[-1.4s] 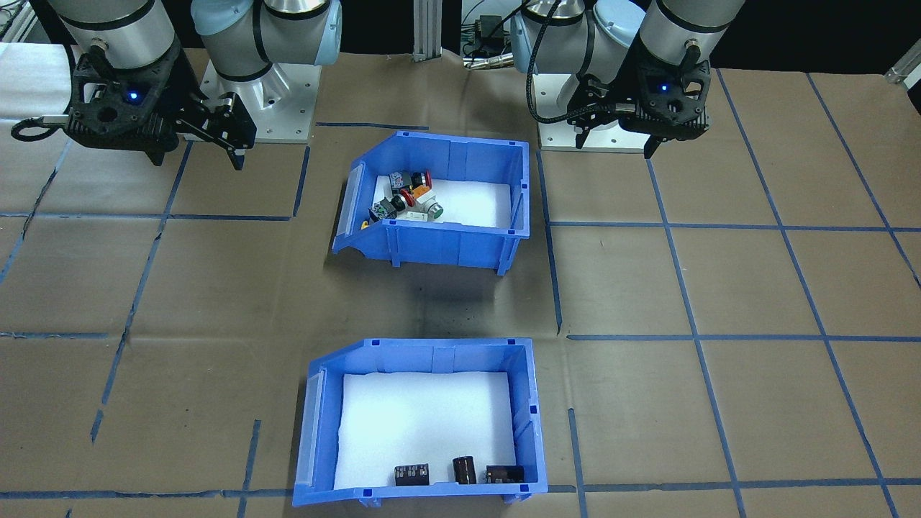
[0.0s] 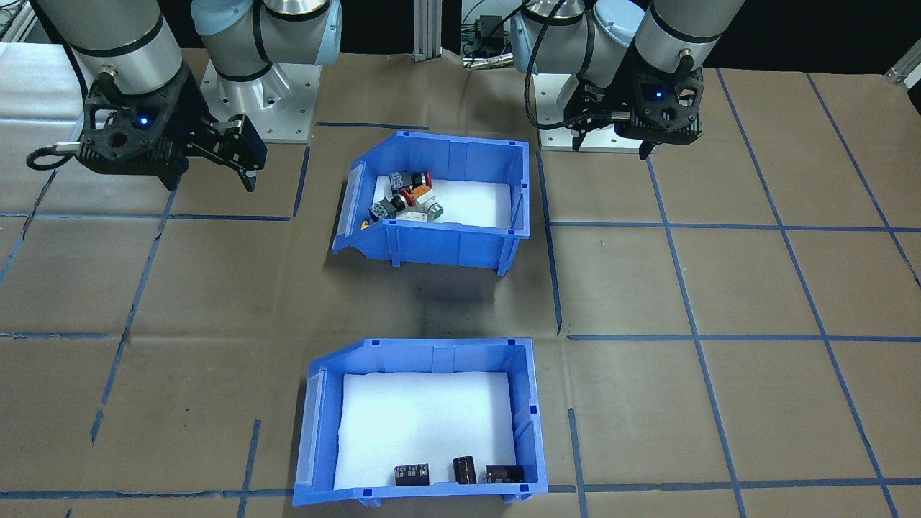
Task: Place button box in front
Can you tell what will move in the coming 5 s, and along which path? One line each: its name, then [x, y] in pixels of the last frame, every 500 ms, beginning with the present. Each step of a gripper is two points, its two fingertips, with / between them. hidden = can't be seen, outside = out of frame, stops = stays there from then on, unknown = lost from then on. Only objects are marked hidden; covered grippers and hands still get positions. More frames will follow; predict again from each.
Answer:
blue bin of push buttons: [436, 201] [436, 201] [436, 201] [436, 201] [436, 201] [436, 201] [436, 198] [436, 195] [436, 191] [447, 239] [458, 289]
blue bin of black capacitors: [422, 420] [422, 420] [422, 420] [422, 420] [422, 420] [421, 420] [370, 428] [320, 436] [270, 444] [230, 386] [189, 326]
left gripper: [250, 190]/[171, 189] [288, 264]/[232, 260] [325, 338]/[293, 331] [367, 394]/[354, 386] [421, 394]/[412, 387] [451, 394]/[446, 384] [401, 397]/[400, 386] [352, 399]/[354, 387] [302, 401]/[308, 388] [252, 336]/[256, 323] [202, 269]/[204, 257]
right gripper: [576, 150]/[643, 158] [553, 146]/[599, 149] [530, 142]/[554, 141] [504, 140]/[511, 134] [474, 144]/[479, 138] [465, 158]/[469, 150] [466, 157]/[471, 148] [468, 156]/[472, 147] [469, 155]/[473, 145] [479, 192]/[485, 182] [489, 230]/[496, 219]

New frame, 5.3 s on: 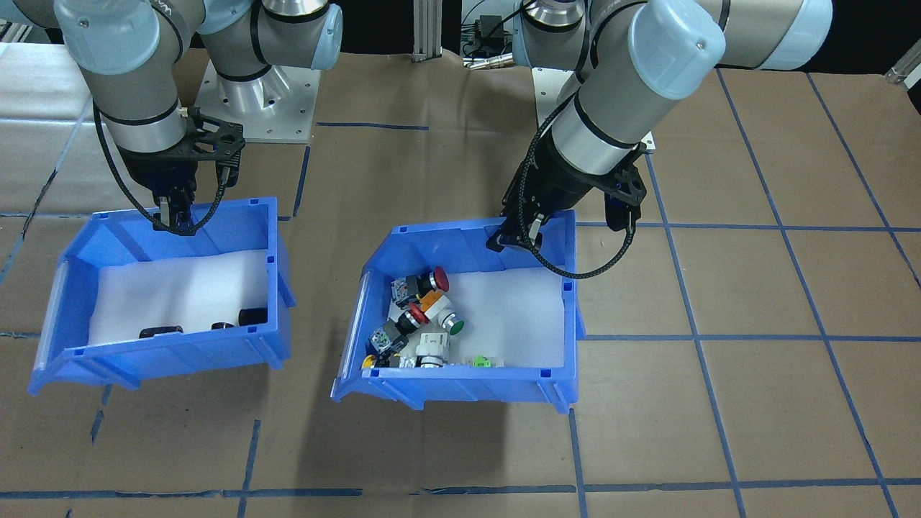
blue bin of push buttons: [463, 314] [445, 344] [427, 374] [409, 404] [410, 409] stops
blue bin of black capacitors: [168, 295] [176, 273] [184, 251] [193, 230] [226, 228] [262, 226] [296, 228] [329, 230] [363, 232] [374, 236] [374, 237]
left gripper: [177, 235]/[177, 223] [186, 216]/[186, 205] [196, 197]/[194, 186] [205, 178]/[203, 168] [241, 176]/[239, 166] [278, 176]/[277, 166] [314, 178]/[313, 169] [348, 182]/[349, 173] [383, 186]/[385, 177] [391, 186]/[394, 178] [363, 178]/[362, 168]
right gripper: [494, 249]/[502, 237] [476, 279]/[486, 268] [459, 309]/[469, 298] [441, 338]/[453, 328] [442, 350]/[449, 329] [444, 360]/[445, 328] [476, 318]/[493, 291] [518, 258]/[558, 241] [560, 198]/[623, 192] [583, 172]/[651, 171] [589, 168]/[657, 167]

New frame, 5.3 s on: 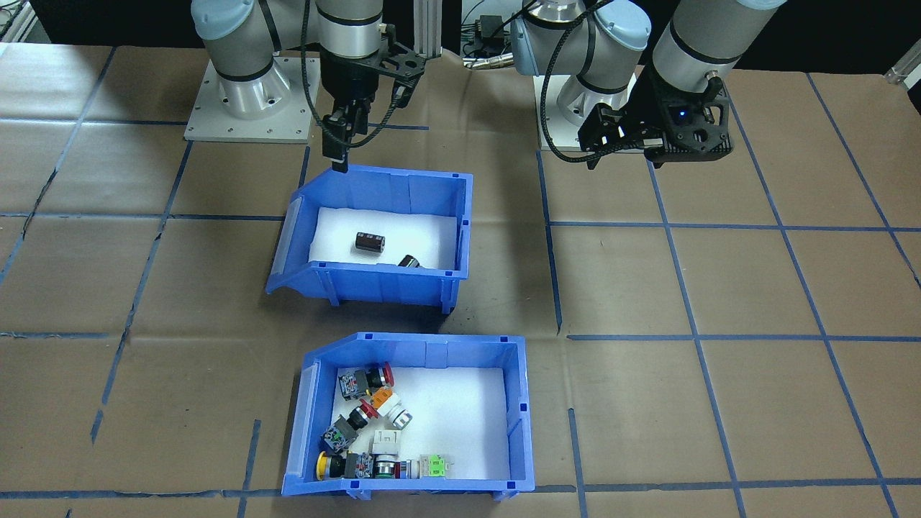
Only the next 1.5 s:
left gripper: [340, 171]/[335, 161] [307, 170]/[279, 163] [273, 168]/[222, 164] [240, 167]/[165, 165]

